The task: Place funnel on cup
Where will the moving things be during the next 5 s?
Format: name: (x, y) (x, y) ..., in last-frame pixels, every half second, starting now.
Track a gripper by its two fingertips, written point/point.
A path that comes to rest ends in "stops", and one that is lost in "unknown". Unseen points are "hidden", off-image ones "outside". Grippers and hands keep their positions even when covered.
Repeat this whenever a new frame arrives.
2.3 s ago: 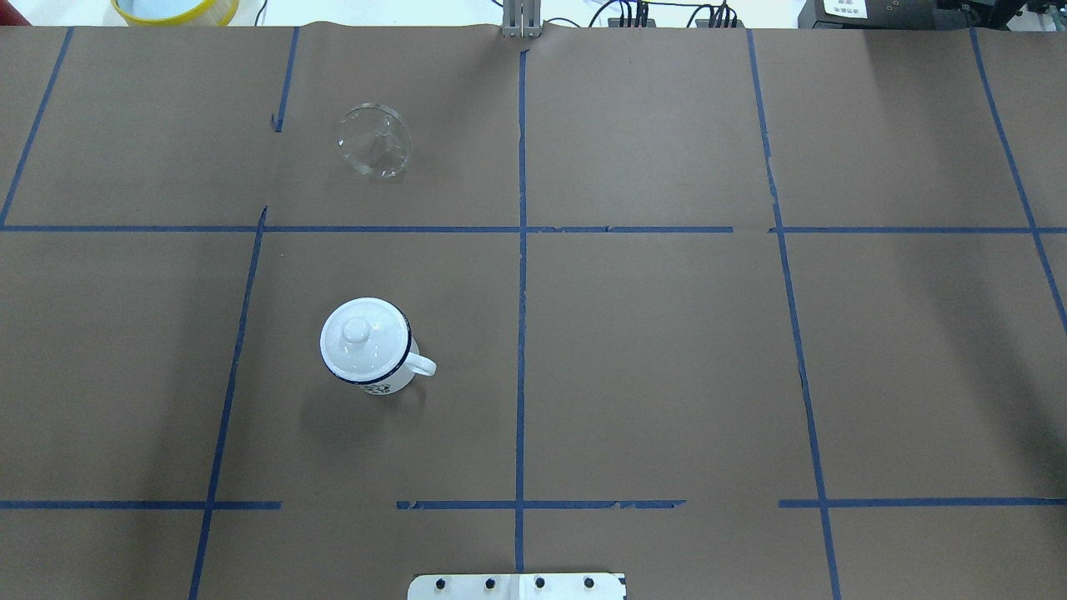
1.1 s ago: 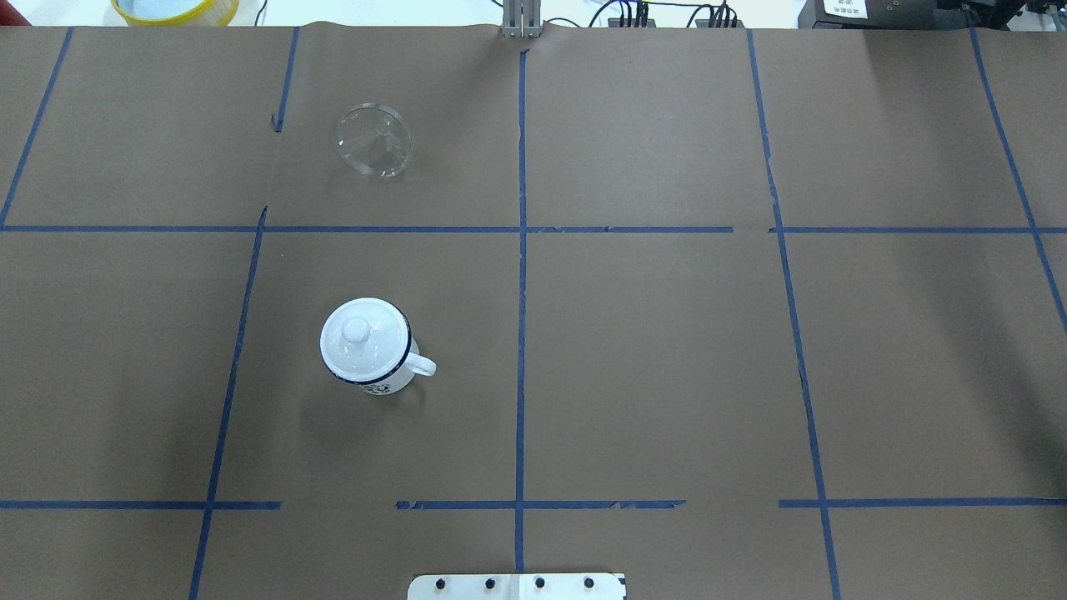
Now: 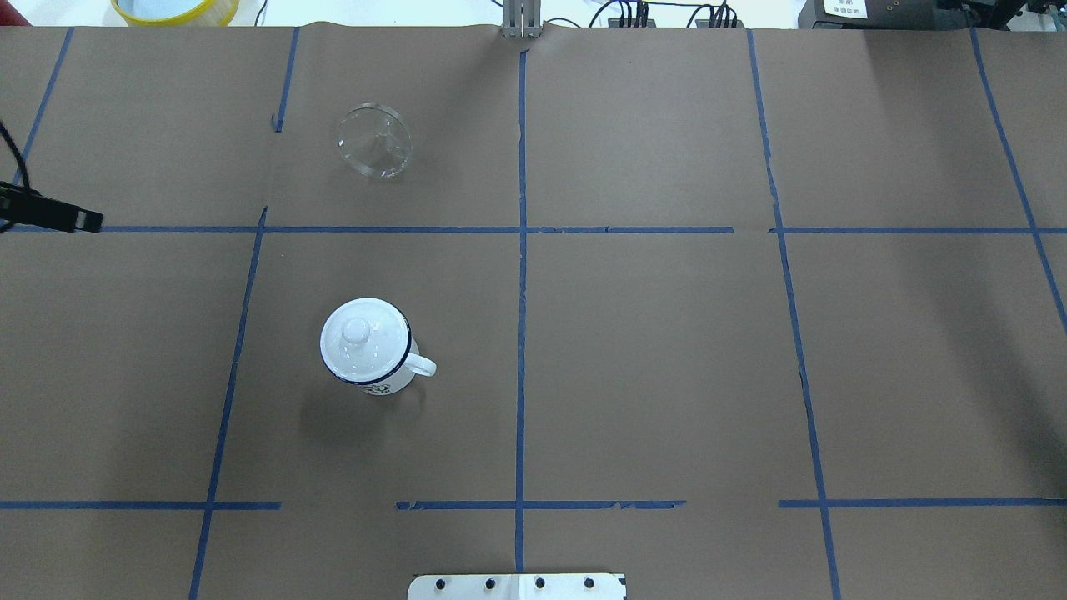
white lid with knob: (363, 338) (363, 338) (363, 338) (363, 338) (363, 338) (363, 338) (365, 338) (359, 330) (291, 320) (250, 348) (259, 368)
robot's left gripper: (40, 205)/(98, 224) (236, 282)/(304, 286) (322, 333)/(396, 325) (319, 329)/(391, 321) (324, 327)/(390, 320) (329, 328)/(393, 321) (337, 329)/(387, 324) (347, 324)/(374, 321) (262, 303)/(292, 305) (220, 336)/(247, 338) (240, 360)/(265, 361)

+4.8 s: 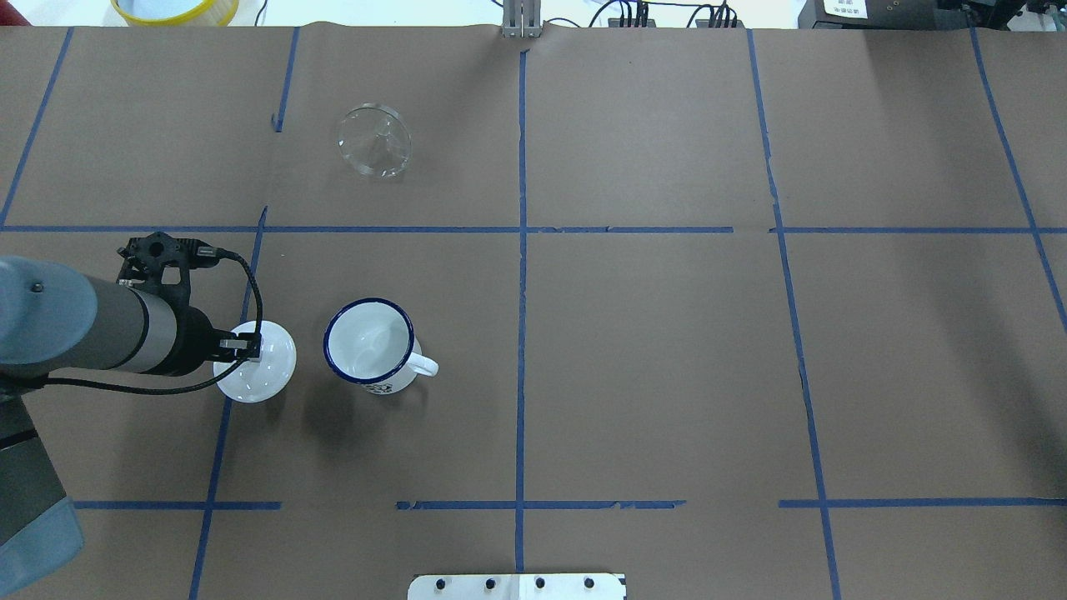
clear glass funnel: (373, 142) (373, 142) (373, 142) (373, 142) (373, 142) (373, 142) (373, 142) (374, 142) (380, 133) (392, 112) (380, 138)
robot's left gripper: (233, 351)/(258, 352) (243, 364)/(267, 365) (245, 367)/(270, 368) (232, 363)/(283, 364) (245, 291)/(308, 276) (319, 197)/(360, 148) (366, 152)/(381, 95) (374, 137)/(382, 88) (374, 103)/(374, 98) (390, 74)/(390, 71) (418, 85)/(420, 82)

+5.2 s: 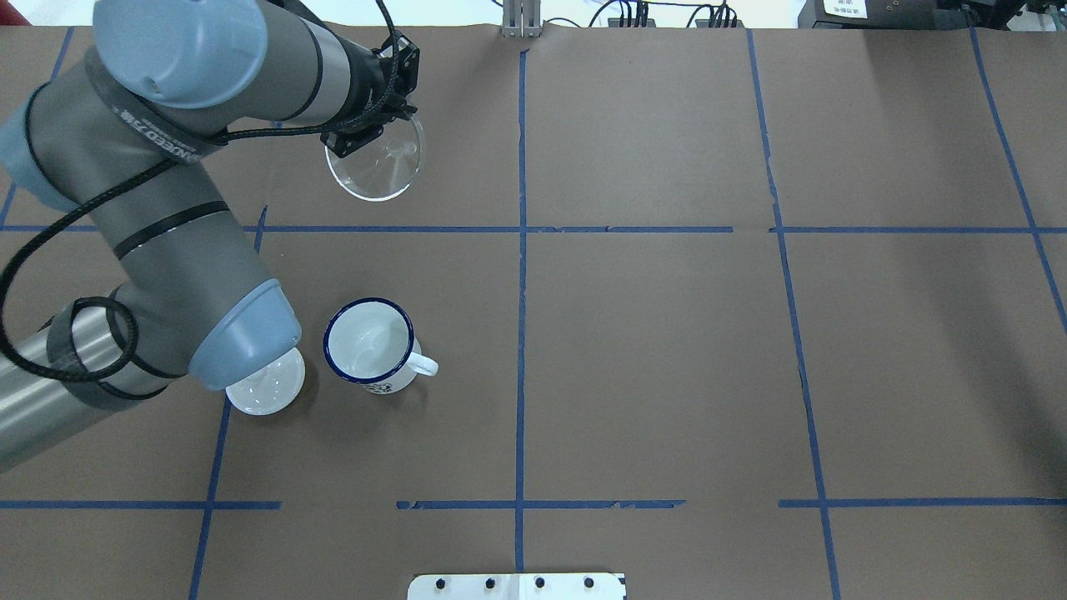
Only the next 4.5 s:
clear glass funnel: (373, 152) (328, 239) (350, 304) (367, 332) stops
robot's left gripper: (406, 109)/(408, 107) (373, 219)/(376, 218) (395, 297)/(398, 296) (409, 316)/(412, 316) (406, 321)/(411, 320) (383, 324)/(420, 320) (266, 262)/(339, 275) (20, 189)/(80, 225) outside outside

